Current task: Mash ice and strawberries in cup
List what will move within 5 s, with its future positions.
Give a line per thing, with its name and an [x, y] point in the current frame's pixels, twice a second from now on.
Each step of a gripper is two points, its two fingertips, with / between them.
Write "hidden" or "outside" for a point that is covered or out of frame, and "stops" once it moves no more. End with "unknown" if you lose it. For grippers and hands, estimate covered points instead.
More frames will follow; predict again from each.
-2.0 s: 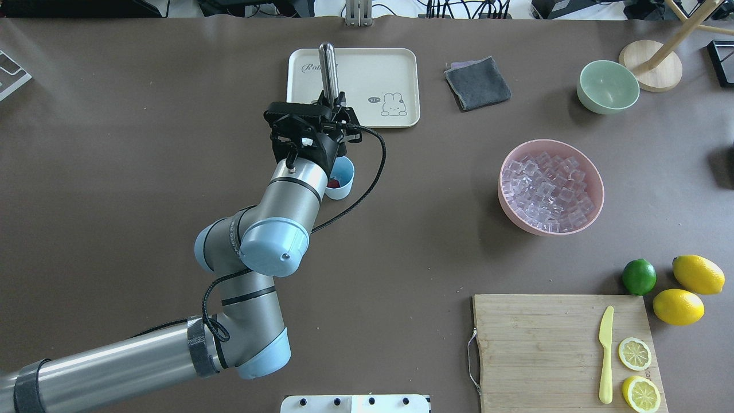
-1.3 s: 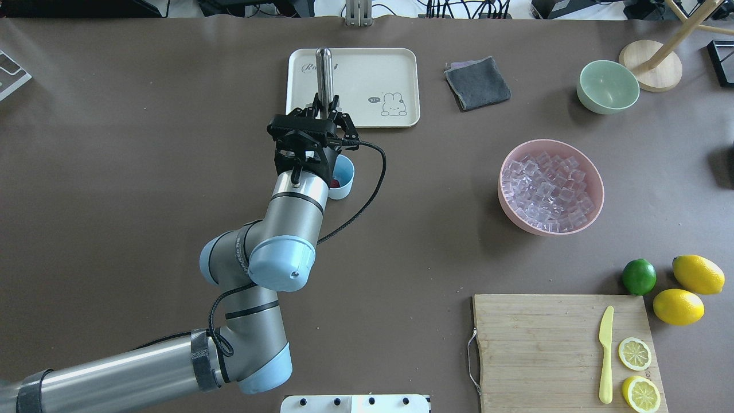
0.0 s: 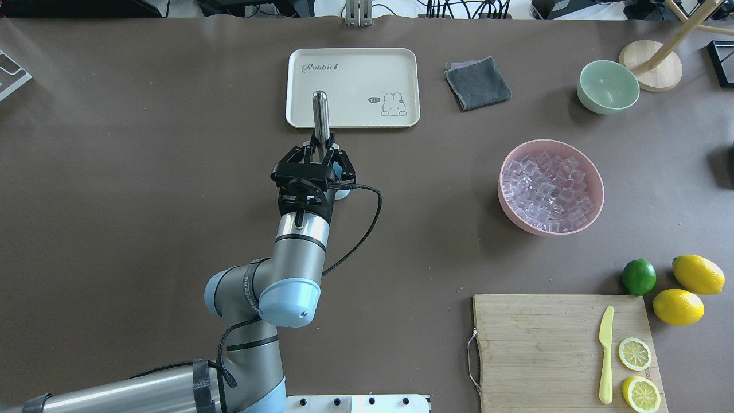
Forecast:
steel muddler with black tip: [325, 141] [324, 140] [330, 123] [327, 129] [327, 120] [329, 118] [328, 115] [312, 100] [283, 93] [197, 130] [110, 166]
robot's left gripper: [317, 133]/[332, 134] [315, 133]/[330, 134] [324, 110]/[339, 111] [321, 119]/[336, 120] [321, 115]/[335, 116] [320, 94]/[335, 96] [325, 110]/[340, 112] [328, 98]/[343, 100] [275, 78]/[288, 81] [199, 90]/[211, 91] [111, 137]/[123, 138]

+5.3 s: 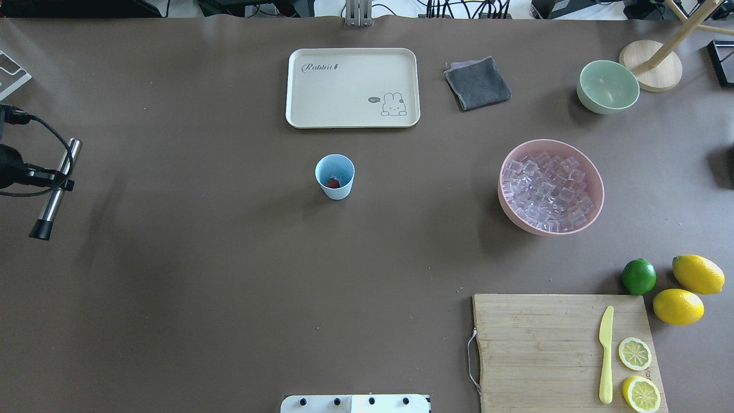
steel muddler with black tip: [56, 189] [27, 224] [27, 230] stops
robot's left gripper: [61, 181]/[73, 183] [18, 218]/[31, 220] [2, 220]/[36, 226] outside/[0, 203] outside outside outside outside stops

